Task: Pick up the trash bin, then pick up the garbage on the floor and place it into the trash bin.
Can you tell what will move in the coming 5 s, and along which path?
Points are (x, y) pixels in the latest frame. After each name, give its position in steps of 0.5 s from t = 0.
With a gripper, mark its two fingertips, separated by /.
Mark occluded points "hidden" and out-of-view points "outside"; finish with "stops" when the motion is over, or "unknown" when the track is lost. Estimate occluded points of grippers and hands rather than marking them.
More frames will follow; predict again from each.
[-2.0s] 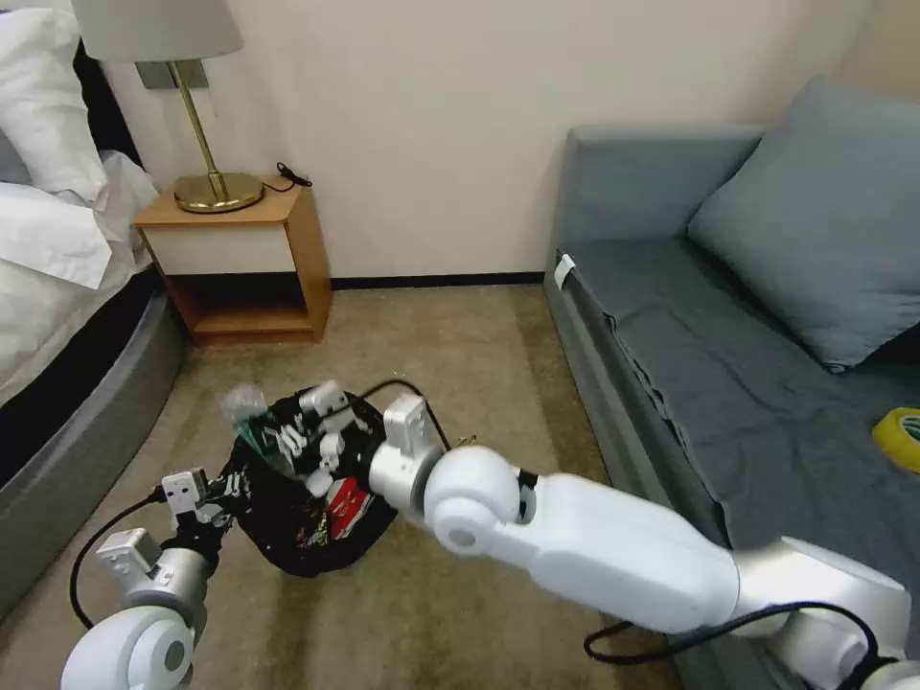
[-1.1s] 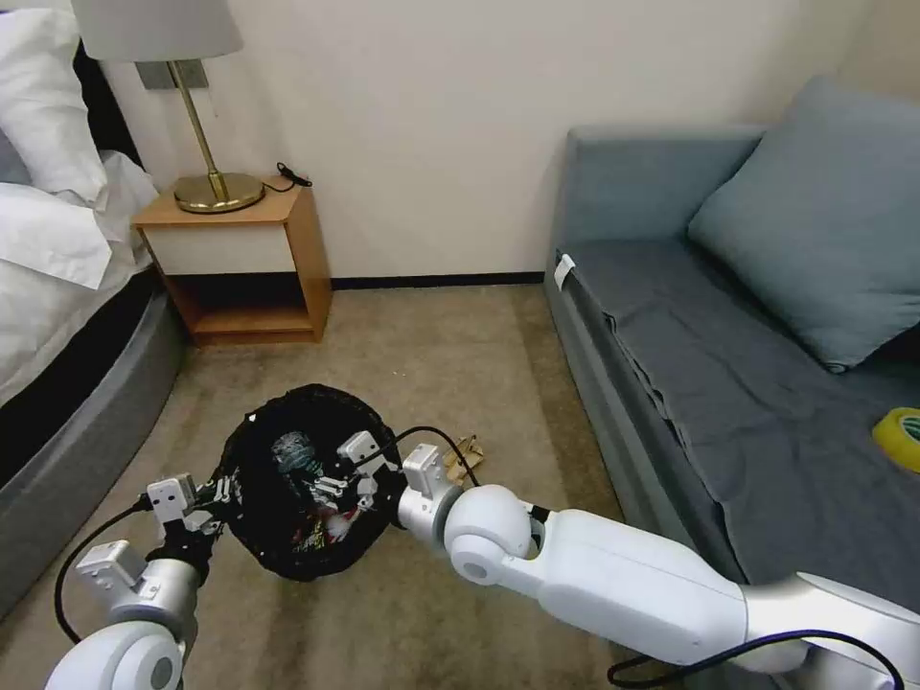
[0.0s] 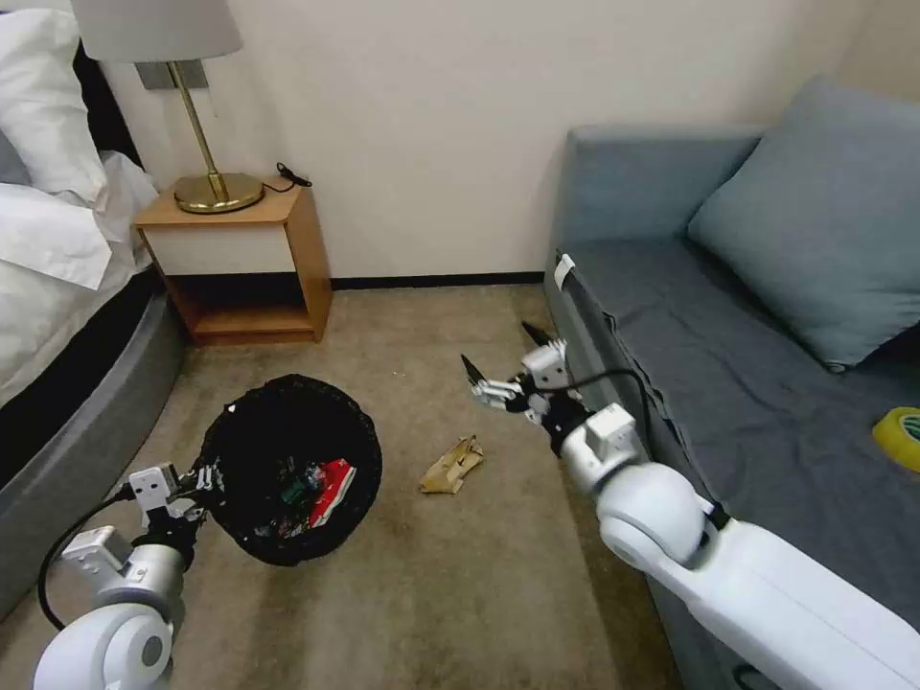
trash bin with black liner: (290, 470) (277, 469) (271, 468) (270, 467) (268, 467) (265, 467) (264, 468) (264, 470) (266, 474) (258, 478) (246, 477)
clear plastic bottle with green label: (293, 490) (282, 487) (277, 487) (277, 487) (275, 487) (273, 487) (271, 488) (270, 489) (272, 494) (264, 501) (254, 501)
crumpled brown paper bag: (451, 466) (451, 466) (451, 466) (451, 466) (451, 466) (451, 474) (451, 505) (451, 534) stops
red and white wrapper: (331, 492) (319, 489) (315, 487) (315, 486) (313, 486) (311, 486) (310, 488) (308, 490) (310, 494) (302, 497) (290, 496)
robot's left gripper: (215, 451)/(218, 450) (201, 449)/(204, 448) (191, 450)/(194, 449) (194, 451)/(197, 450) (189, 451)/(192, 450) (190, 450)/(193, 449) (188, 450)/(191, 449) (187, 452)/(191, 451) (192, 458)/(195, 457) (181, 462)/(184, 461) (172, 456)/(174, 455)
robot's right gripper: (530, 330)/(470, 362) (565, 357)/(502, 385) (596, 400)/(530, 420) (604, 405)/(537, 424) (599, 408)/(532, 427) (597, 409)/(532, 428) (594, 410)/(529, 429) (569, 424)/(508, 447) (512, 464)/(459, 478) (443, 482)/(391, 480) (472, 497)/(425, 488)

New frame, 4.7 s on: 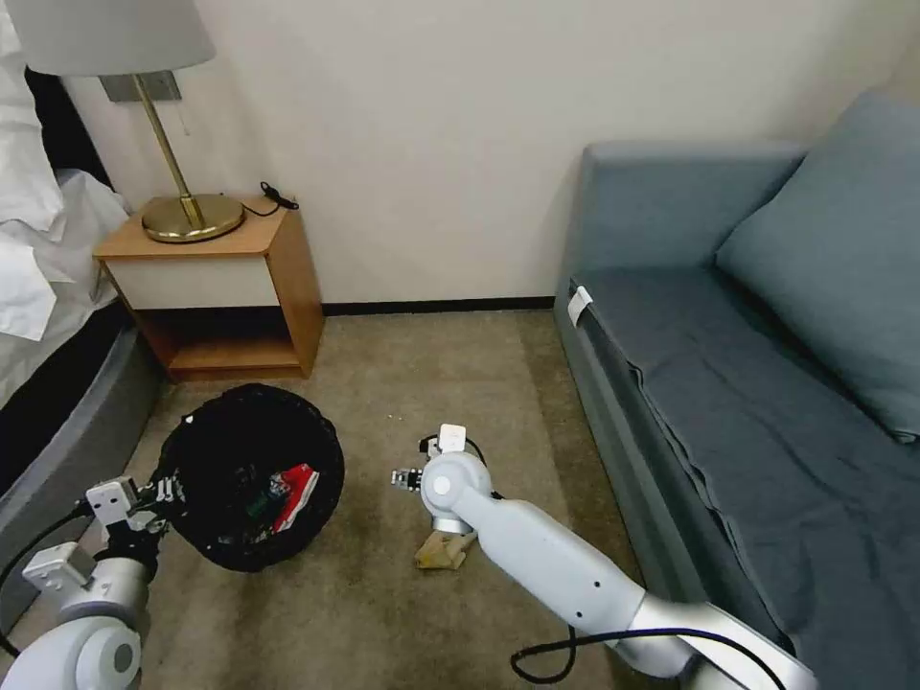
trash bin with black liner: (252, 479) (242, 476) (237, 476) (236, 478) (237, 479) (260, 481) (284, 484) (306, 486) (328, 485) (349, 484) (346, 486)
clear plastic bottle with green label: (259, 503) (252, 500) (247, 501) (246, 502) (246, 503) (267, 506) (289, 510) (302, 512) hidden hidden hidden
crumpled brown paper bag: (451, 536) (451, 536) (451, 536) (454, 536) (457, 536) (466, 462) (475, 388) (456, 362) (395, 408) (333, 454) (338, 470)
red and white wrapper: (295, 497) (286, 494) (282, 494) (282, 495) (283, 496) (304, 499) (325, 503) (338, 505) hidden hidden hidden
robot's left gripper: (174, 462)/(177, 461) (167, 456)/(170, 455) (159, 460)/(162, 459) (158, 463)/(161, 462) (160, 464)/(163, 463) (173, 462)/(176, 461) (201, 464)/(203, 463) (240, 465)/(243, 465) (267, 461)/(270, 460) (281, 461)/(283, 460) (277, 462)/(280, 461)
robot's right gripper: (451, 484)/(402, 478) (479, 510)/(432, 500) (487, 524)/(441, 515) (480, 524)/(452, 519) (471, 520)/(469, 519) (483, 486)/(482, 486) (491, 388)/(491, 388) (455, 311)/(454, 311) (359, 378)/(359, 379) (332, 457)/(332, 457) (339, 466)/(329, 481)

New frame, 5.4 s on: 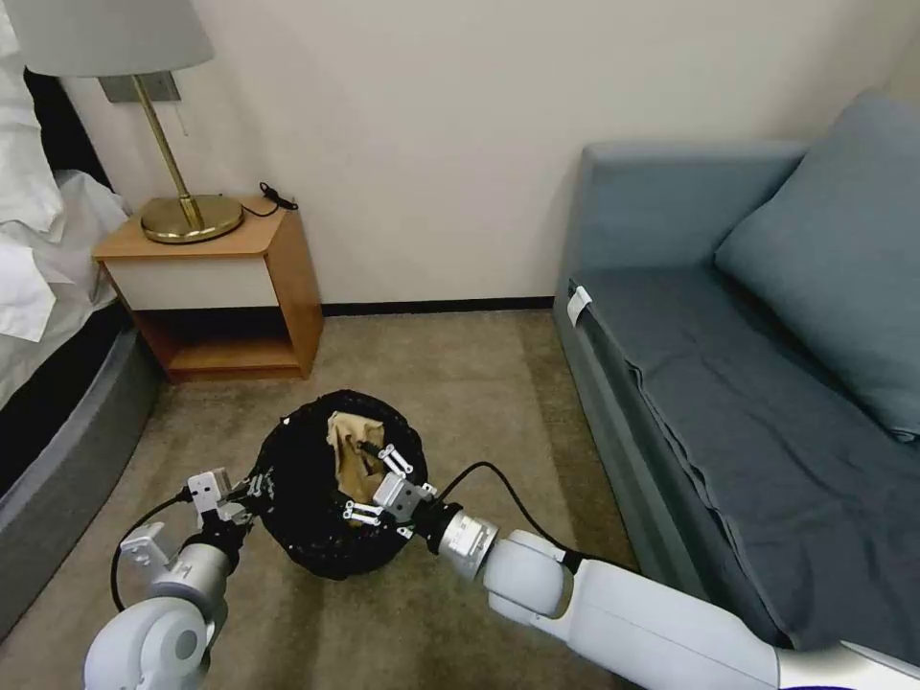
trash bin with black liner: (341, 484) (346, 484) (356, 483) (355, 484) (350, 480) (345, 475) (342, 475) (342, 459) (337, 462) (329, 474) (319, 480)
clear plastic bottle with green label: hidden hidden hidden hidden hidden hidden hidden (352, 466) (341, 476) (325, 495) (316, 500)
crumpled brown paper bag: (356, 461) (371, 467) (342, 486) (333, 469) (353, 473) (373, 476) (372, 480) (371, 453) (365, 461) (354, 481) (342, 487)
robot's left gripper: (272, 461)/(275, 460) (277, 463)/(280, 462) (288, 464)/(291, 463) (288, 465)/(290, 464) (286, 464)/(288, 463) (277, 460)/(279, 459) (272, 458)/(274, 457) (268, 459)/(270, 457) (271, 459)/(273, 458) (260, 463)/(262, 461) (246, 471)/(248, 470)
robot's right gripper: (358, 441)/(328, 484) (371, 451)/(326, 513) (339, 475)/(313, 553) (330, 456)/(340, 533) (360, 460)/(394, 519) (399, 457)/(430, 510) (403, 451)/(426, 508) (391, 399)/(396, 467) (439, 360)/(422, 431) (526, 324)/(480, 379) (603, 307)/(536, 326)

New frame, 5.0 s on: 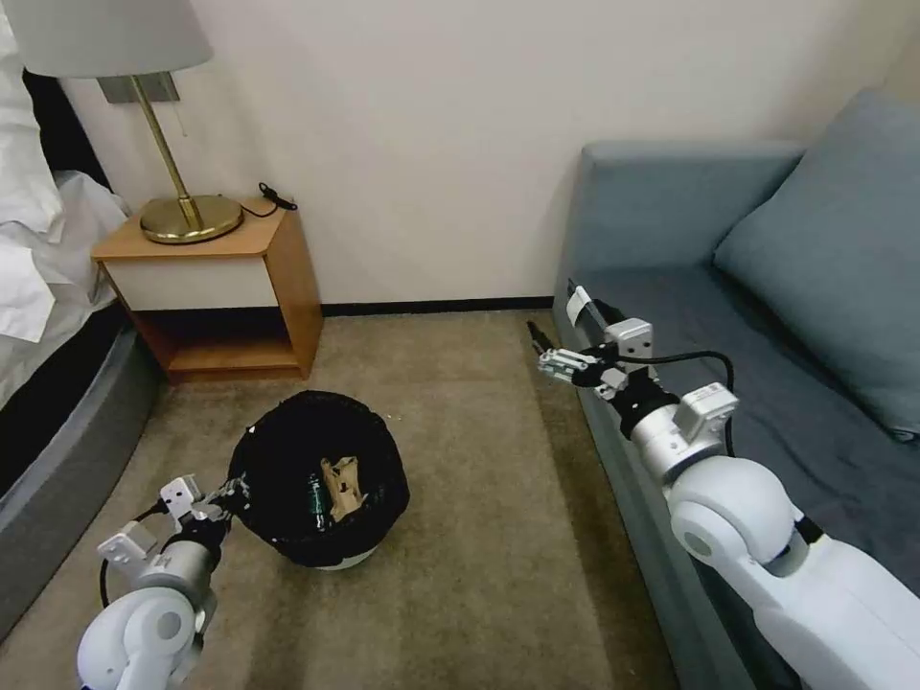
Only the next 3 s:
trash bin with black liner: (319, 480) (320, 494) (321, 509) stops
clear plastic bottle with green label: (316, 500) (316, 512) (316, 525) stops
crumpled brown paper bag: (342, 487) (341, 500) (339, 513) stops
robot's left gripper: (246, 471)/(248, 470) (252, 488)/(254, 487) (249, 501)/(257, 495) (231, 509)/(265, 489) (186, 465)/(253, 454) (207, 448)/(281, 444) (229, 452)/(306, 448)
robot's right gripper: (603, 307)/(536, 326) (632, 336)/(564, 348) (656, 373)/(586, 379) (650, 418)/(580, 424) (643, 439)/(573, 447) (638, 426)/(566, 435) (634, 420)/(564, 427)

